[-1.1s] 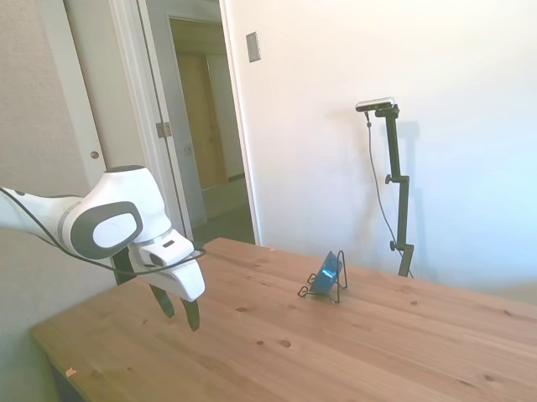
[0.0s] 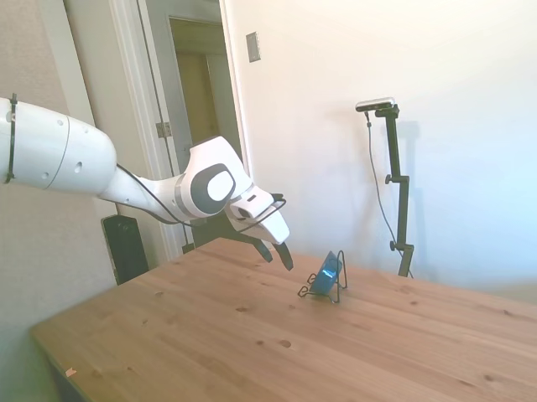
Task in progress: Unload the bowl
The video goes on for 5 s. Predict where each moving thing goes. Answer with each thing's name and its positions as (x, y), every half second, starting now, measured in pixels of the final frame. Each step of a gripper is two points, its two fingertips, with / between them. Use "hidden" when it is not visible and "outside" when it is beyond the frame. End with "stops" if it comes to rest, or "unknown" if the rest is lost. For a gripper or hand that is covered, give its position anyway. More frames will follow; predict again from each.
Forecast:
blue bowl: (326, 274) (326, 274) (326, 274) (326, 274) (326, 274) (326, 274) (328, 269) (300, 247) (271, 257) (243, 277) (214, 296)
gripper: (289, 268)/(271, 260) (313, 266)/(298, 259) (335, 270)/(320, 263) (335, 272)/(321, 266) (333, 274)/(323, 270) (329, 274)/(325, 272) (327, 273)/(326, 273) (309, 251)/(309, 251) (252, 263)/(251, 263) (227, 292)/(227, 292) (221, 305)/(221, 305)

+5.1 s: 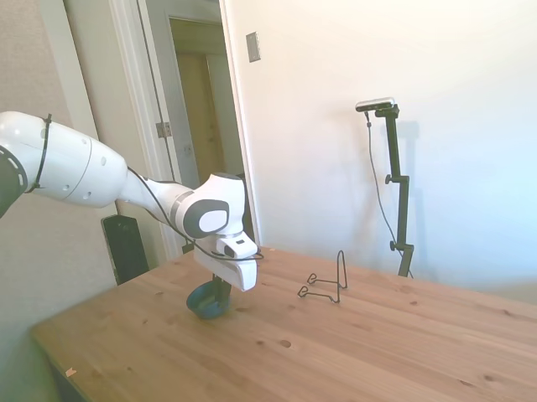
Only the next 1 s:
gripper: (221, 305)/(221, 305) (224, 306)/(222, 304) (237, 293)/(225, 286)

